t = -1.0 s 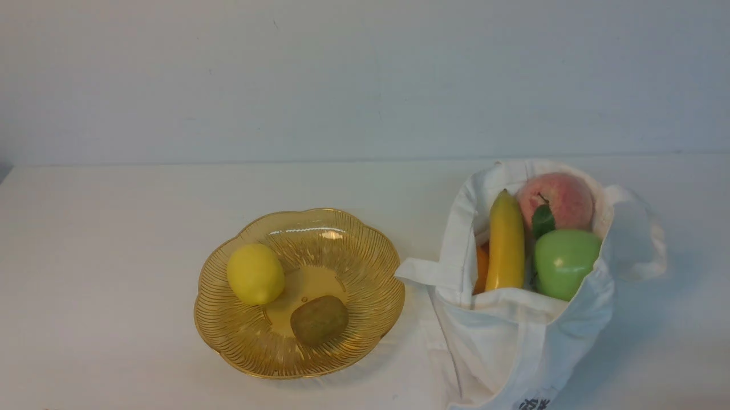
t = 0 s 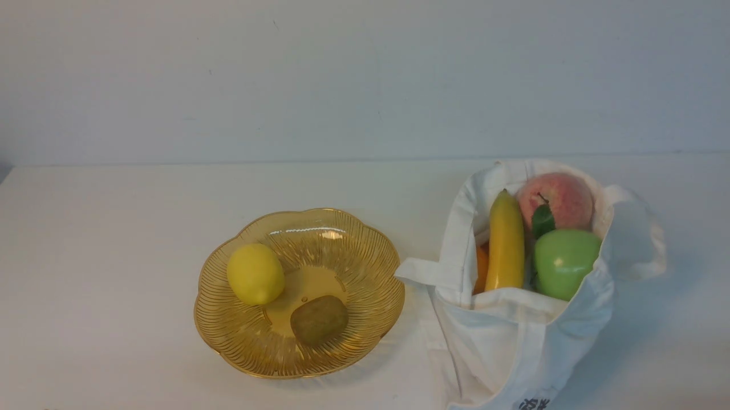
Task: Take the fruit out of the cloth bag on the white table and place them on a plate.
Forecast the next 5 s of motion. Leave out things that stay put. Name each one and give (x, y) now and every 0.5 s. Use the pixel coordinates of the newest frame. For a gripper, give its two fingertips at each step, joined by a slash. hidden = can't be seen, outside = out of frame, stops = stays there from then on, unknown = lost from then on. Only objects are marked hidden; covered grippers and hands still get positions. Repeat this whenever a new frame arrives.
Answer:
yellow banana: (504, 260) (504, 260) (504, 260) (504, 260) (504, 260) (508, 255) (518, 244) (493, 234) (418, 226) (347, 225) (343, 293)
green apple: (568, 264) (568, 264) (568, 264) (568, 264) (569, 265) (574, 266) (583, 266) (586, 267) (580, 270) stops
pink peach with leaf: (555, 205) (555, 205) (555, 205) (555, 205) (555, 205) hidden hidden hidden hidden (568, 216) (572, 219)
robot's right gripper: outside outside outside (699, 225)/(700, 225) (539, 230)/(549, 228) (485, 251)/(530, 242) (498, 255)/(527, 250) (519, 197)/(550, 193) (446, 70)/(480, 64) (336, 207)/(364, 200) (333, 274)/(370, 263)

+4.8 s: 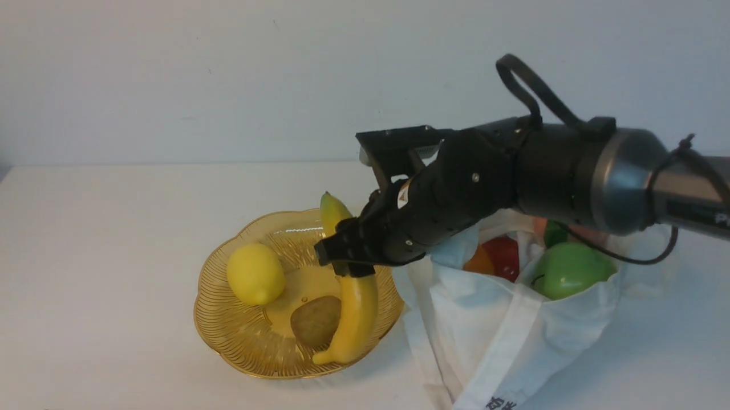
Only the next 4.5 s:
yellow banana: (351, 285) (331, 305) stops
brown kiwi: (319, 320) (303, 310) stops
robot's right gripper: (338, 263)/(365, 255) (334, 260)/(384, 240) (546, 84)/(547, 84) outside outside outside outside outside stops

